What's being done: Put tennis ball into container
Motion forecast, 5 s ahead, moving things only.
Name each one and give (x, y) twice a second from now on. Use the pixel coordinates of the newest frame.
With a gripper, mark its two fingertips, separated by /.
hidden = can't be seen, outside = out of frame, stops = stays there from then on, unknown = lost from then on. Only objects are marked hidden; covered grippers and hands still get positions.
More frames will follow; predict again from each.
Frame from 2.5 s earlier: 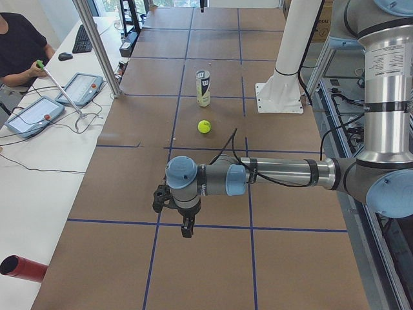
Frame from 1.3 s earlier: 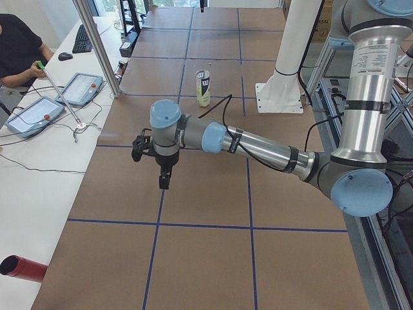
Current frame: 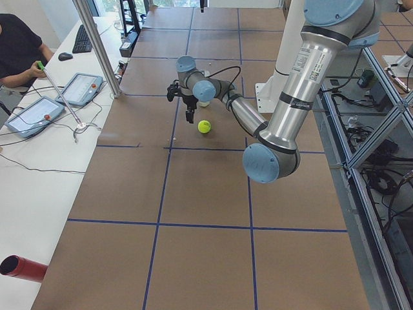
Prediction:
yellow tennis ball: (204, 127) (204, 127) (204, 126) (204, 126) (204, 126) (203, 120) (201, 99) (198, 79) (201, 72) (203, 70) (203, 76)
left gripper: (190, 123)/(191, 119) (197, 127)/(198, 122) (202, 130)/(203, 124) (202, 129)/(204, 124) (201, 128)/(204, 123) (201, 123)/(203, 117) (200, 102)/(201, 97) (198, 81)/(199, 76) (201, 75)/(202, 70) (204, 71)/(204, 67) (205, 74)/(205, 69)

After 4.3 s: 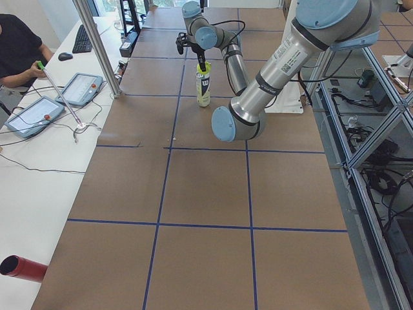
yellow tennis ball: (203, 68) (203, 75) stops
left gripper: (203, 70)/(203, 66) (204, 73)/(204, 68) (205, 76)/(205, 71) (205, 80)/(205, 75) (182, 128)/(184, 122) (159, 180)/(163, 172) (164, 206)/(167, 198) (170, 232)/(172, 224) (178, 243)/(179, 235) (184, 239)/(186, 231) (184, 239)/(186, 231)

